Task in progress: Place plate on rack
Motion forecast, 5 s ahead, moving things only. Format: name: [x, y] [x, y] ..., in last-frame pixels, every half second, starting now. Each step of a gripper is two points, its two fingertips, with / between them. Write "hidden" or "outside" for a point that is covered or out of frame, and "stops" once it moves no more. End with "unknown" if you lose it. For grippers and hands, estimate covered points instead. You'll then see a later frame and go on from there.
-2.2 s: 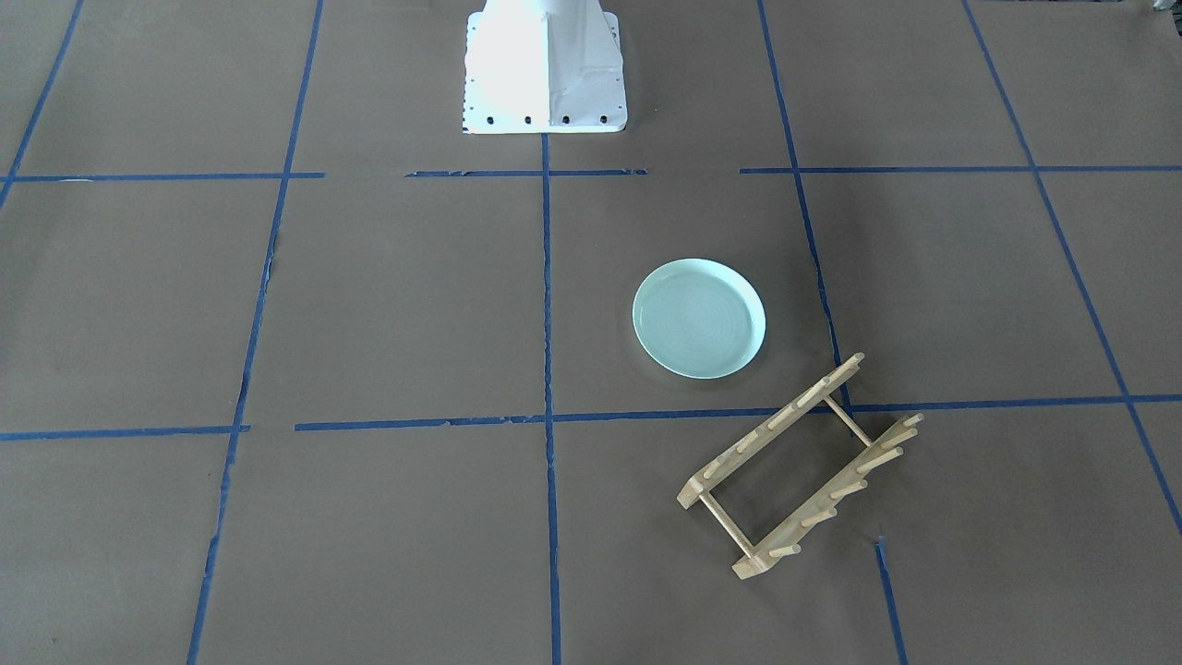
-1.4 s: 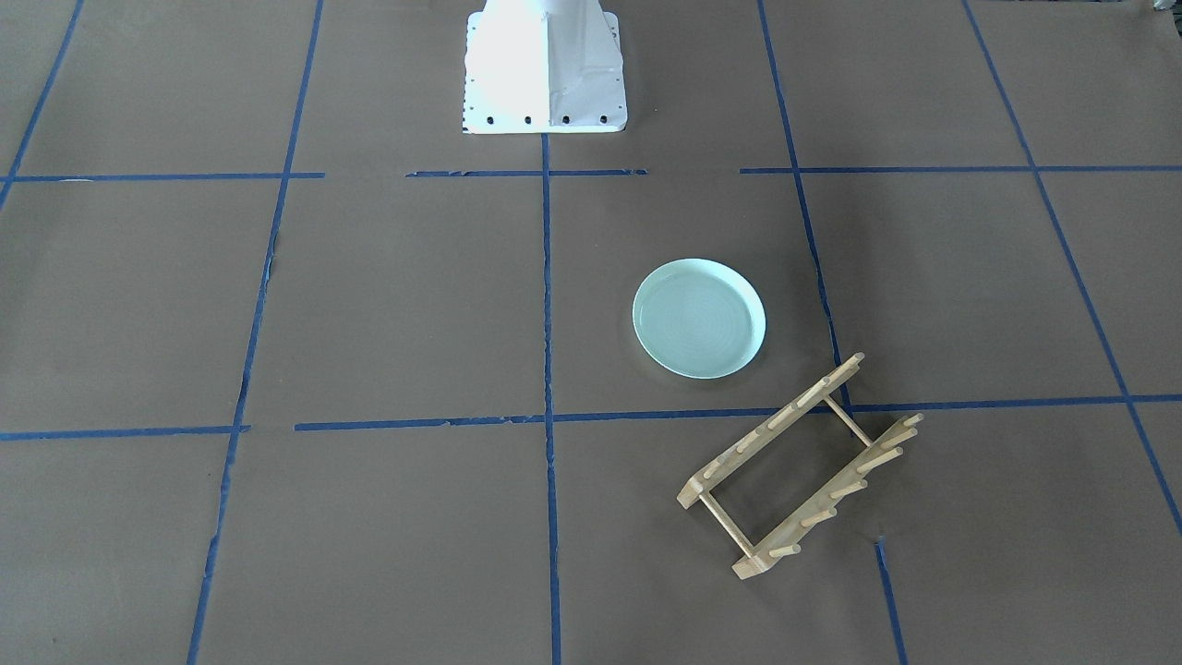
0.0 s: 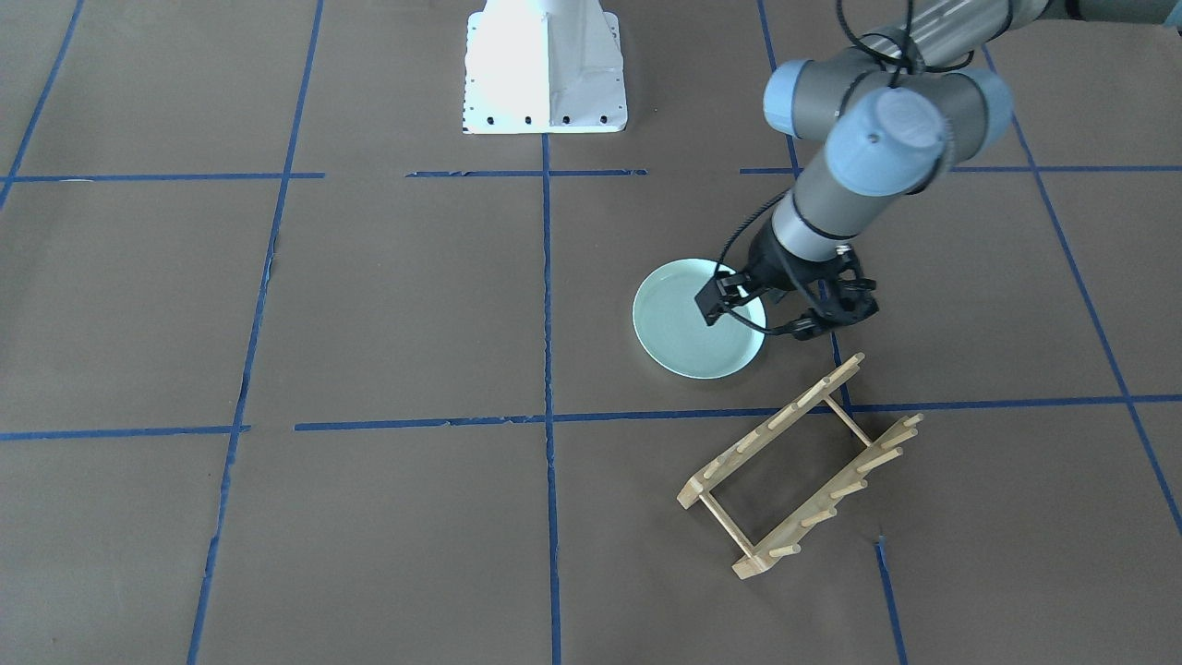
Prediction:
pale green plate: [698, 318] [698, 318] [698, 318] [698, 318] [697, 318] [711, 323] [729, 330] [747, 336] [787, 396] [816, 442] [832, 470]
robot's left gripper: [769, 302]/[709, 320] [672, 320]/[612, 341] [663, 324]/[604, 341] [653, 328]/[615, 339] [636, 338]/[633, 339] [620, 300]/[618, 301] [620, 276]/[619, 276] [723, 305]/[722, 304] [783, 368]/[782, 367] [809, 409]/[808, 409] [825, 441]/[824, 440]

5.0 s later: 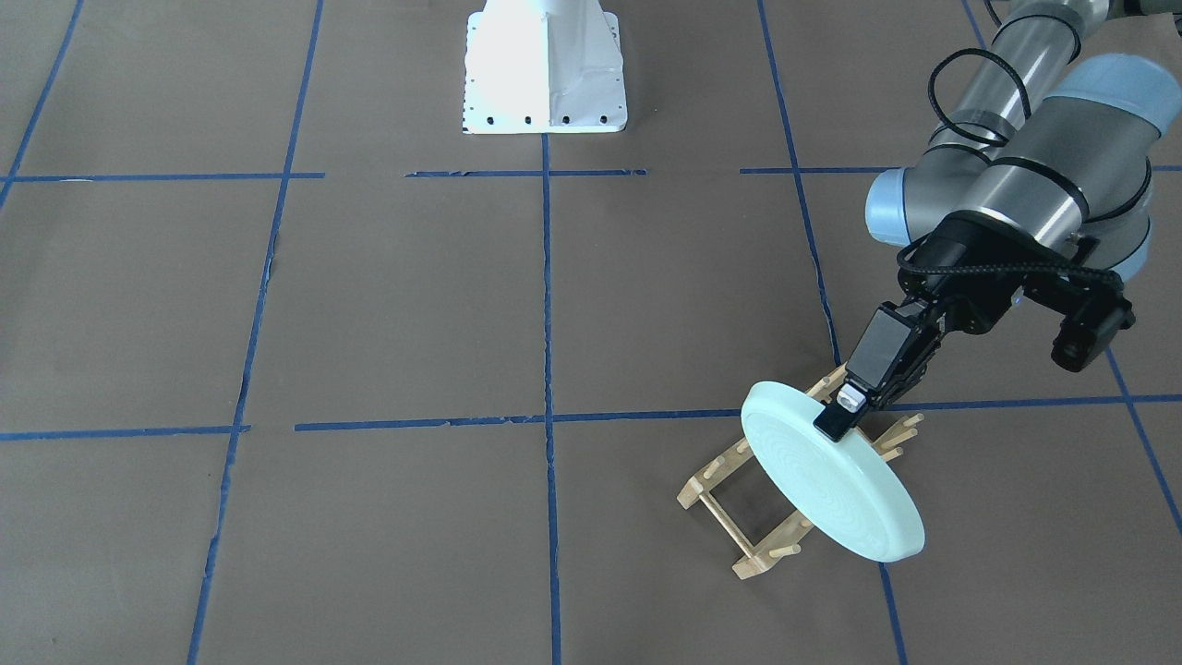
pale green plate: [833, 471] [815, 477] [798, 482] [791, 483] [783, 486] [775, 490] stops
robot's left gripper: [825, 441]/[824, 440] [814, 450]/[814, 450] [785, 452]/[785, 451] [772, 457]/[772, 456] [771, 460]/[770, 459] [772, 460]/[760, 452] [853, 421]/[830, 400] [1091, 438]/[1036, 431] outside outside outside

